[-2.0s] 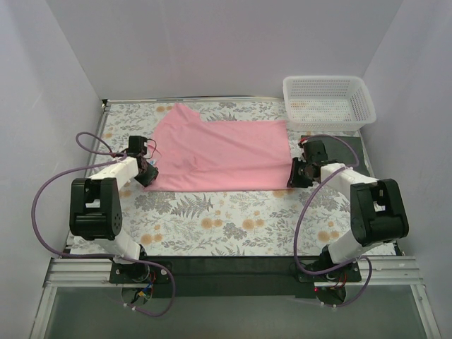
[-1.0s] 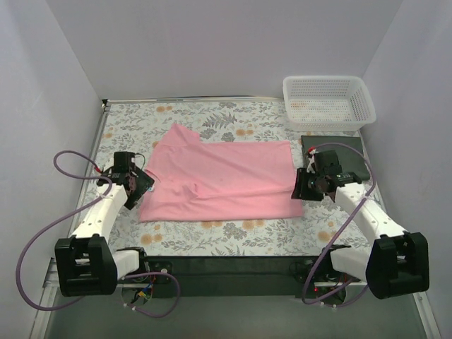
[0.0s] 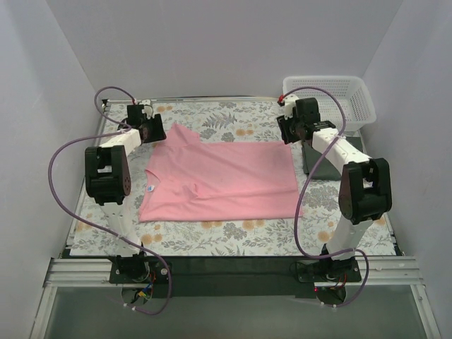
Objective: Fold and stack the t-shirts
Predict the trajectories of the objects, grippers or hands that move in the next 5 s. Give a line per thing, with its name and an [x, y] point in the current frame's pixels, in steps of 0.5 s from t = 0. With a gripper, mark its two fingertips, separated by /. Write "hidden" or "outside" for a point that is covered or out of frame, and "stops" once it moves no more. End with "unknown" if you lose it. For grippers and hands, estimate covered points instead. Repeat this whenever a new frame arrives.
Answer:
robot's left gripper: [155, 138]/[165, 136] [160, 142]/[163, 142] [154, 144]/[156, 144] [154, 144]/[155, 143] [154, 143]/[155, 143] [154, 144]/[155, 143] [154, 143]/[155, 143] [151, 138]/[153, 138] [149, 143]/[151, 143] [147, 139]/[149, 139] [146, 144]/[148, 144]
robot's right gripper: [282, 138]/[290, 134] [275, 141]/[282, 136] [270, 141]/[278, 136] [273, 141]/[280, 135] [276, 139]/[283, 134] [275, 139]/[280, 135] [276, 139]/[277, 138] [278, 140]/[279, 140] [281, 140]/[282, 140] [287, 138]/[288, 137] [289, 147]/[290, 147]

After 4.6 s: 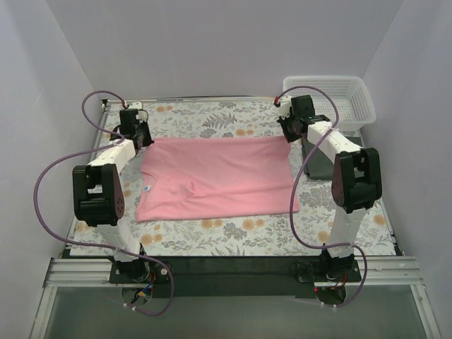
pink t-shirt: [216, 177] [217, 180] [217, 184] [218, 187] [218, 189] stops
robot's left gripper: [147, 139]/[148, 139] [146, 146]/[147, 145] [145, 153]/[147, 153] [145, 160]/[147, 159] [147, 167]/[149, 166] [149, 172]/[150, 172] [142, 176]/[156, 168] [157, 162]/[171, 156] [163, 156]/[172, 154] [170, 157]/[172, 156] [169, 152]/[171, 152]
robot's right gripper: [287, 137]/[288, 137] [290, 150]/[291, 149] [293, 154]/[295, 153] [294, 160]/[296, 160] [294, 170]/[295, 170] [294, 174]/[295, 173] [289, 181]/[296, 181] [284, 180]/[297, 179] [282, 186]/[295, 185] stops

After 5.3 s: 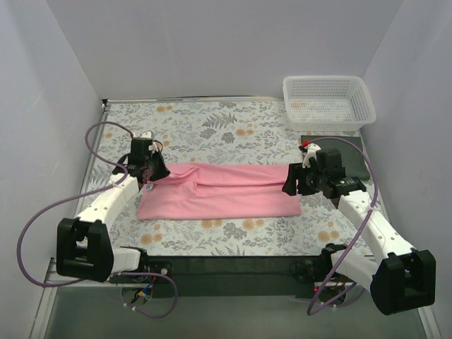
robot's left gripper: [168, 172]/[169, 171] [163, 204]/[165, 204] [151, 212]/[166, 201] [169, 191]/[181, 184] [181, 205]/[186, 202] [182, 204]/[188, 202] [195, 182]/[210, 180] [224, 189]/[232, 192] [226, 187]/[231, 189] [228, 181]/[235, 184] [232, 184]/[234, 184]
robot's right gripper: [283, 188]/[296, 187] [283, 190]/[296, 188] [283, 193]/[296, 191] [281, 179]/[293, 179] [283, 171]/[290, 171] [289, 160]/[296, 160] [282, 157]/[289, 156] [271, 163]/[278, 161] stops

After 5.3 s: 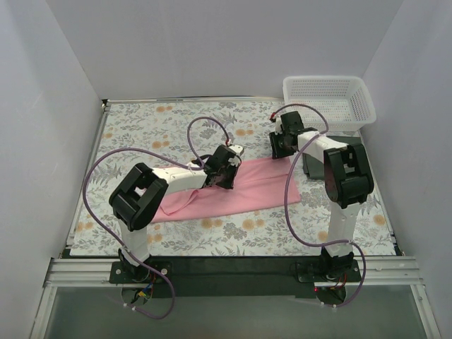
pink t-shirt: [218, 189] [217, 190] [216, 190] [217, 191] [210, 185] [198, 176] [186, 167] [186, 167] [186, 167] [188, 166] [201, 169]
robot's left gripper: [231, 185]/[233, 186] [229, 184]/[235, 187] [208, 167]/[217, 167] [166, 179]/[175, 175] [167, 187]/[176, 182] [171, 141]/[184, 137] [177, 124]/[195, 121] [164, 112]/[185, 104] [162, 175]/[180, 166] [179, 160]/[193, 154] [203, 159]/[217, 156]
robot's right gripper: [274, 157]/[280, 156] [278, 153]/[285, 153] [278, 171]/[284, 171] [278, 175]/[285, 174] [267, 186]/[273, 184] [230, 216]/[235, 212] [208, 220]/[213, 214] [229, 199]/[234, 196] [221, 201]/[226, 197] [221, 206]/[225, 202] [230, 215]/[234, 212]

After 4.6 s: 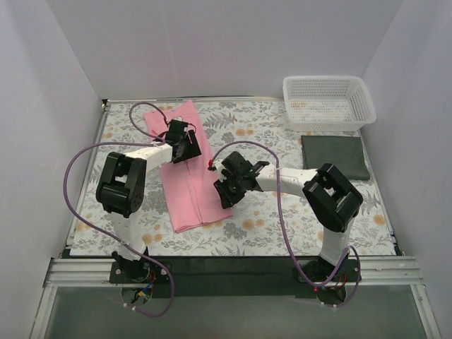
pink t-shirt: [189, 166] [204, 170] [204, 170] [204, 170] [204, 170] [205, 172] [203, 159] [202, 152] stops
robot's left gripper: [186, 159]/[199, 154] [201, 163]/[217, 159] [173, 199]/[196, 188] [173, 229]/[190, 222] [180, 236]/[192, 231] [185, 236]/[187, 236] [184, 205]/[186, 204] [179, 170]/[180, 169] [179, 169]/[180, 168] [178, 170]/[182, 168] [170, 170]/[186, 161]
robot's right gripper: [222, 208]/[227, 204] [232, 217]/[237, 213] [235, 214]/[242, 209] [235, 225]/[242, 221] [234, 227]/[241, 223] [239, 227]/[240, 227] [231, 186]/[232, 185] [232, 159]/[233, 158] [229, 158]/[230, 158] [228, 157]/[230, 155] [223, 157]/[228, 154]

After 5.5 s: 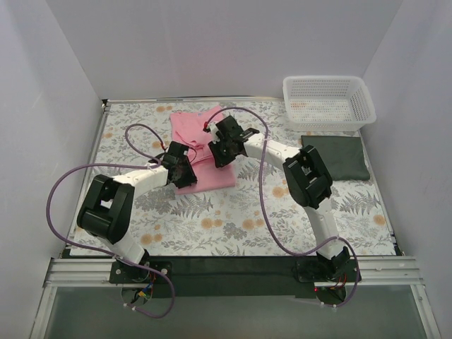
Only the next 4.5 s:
pink t-shirt: [202, 150] [202, 150] [201, 150] [200, 148] [200, 148] [201, 149] [200, 154] [199, 156] [203, 160] [223, 172]
robot's left gripper: [190, 184]/[196, 181] [189, 181]/[195, 178] [185, 160]/[190, 157] [176, 158]/[186, 152] [186, 185]/[188, 183] [186, 185]/[187, 183] [184, 196]/[189, 191] [168, 193]/[177, 186] [173, 197]/[178, 195] [189, 213]/[195, 210]
robot's right gripper: [216, 166]/[220, 164] [227, 140]/[231, 139] [222, 156]/[226, 155] [221, 171]/[224, 170] [207, 184]/[208, 184] [216, 184]/[217, 184] [229, 197]/[230, 197] [223, 177]/[226, 176] [223, 185]/[226, 183] [248, 207]/[252, 206]

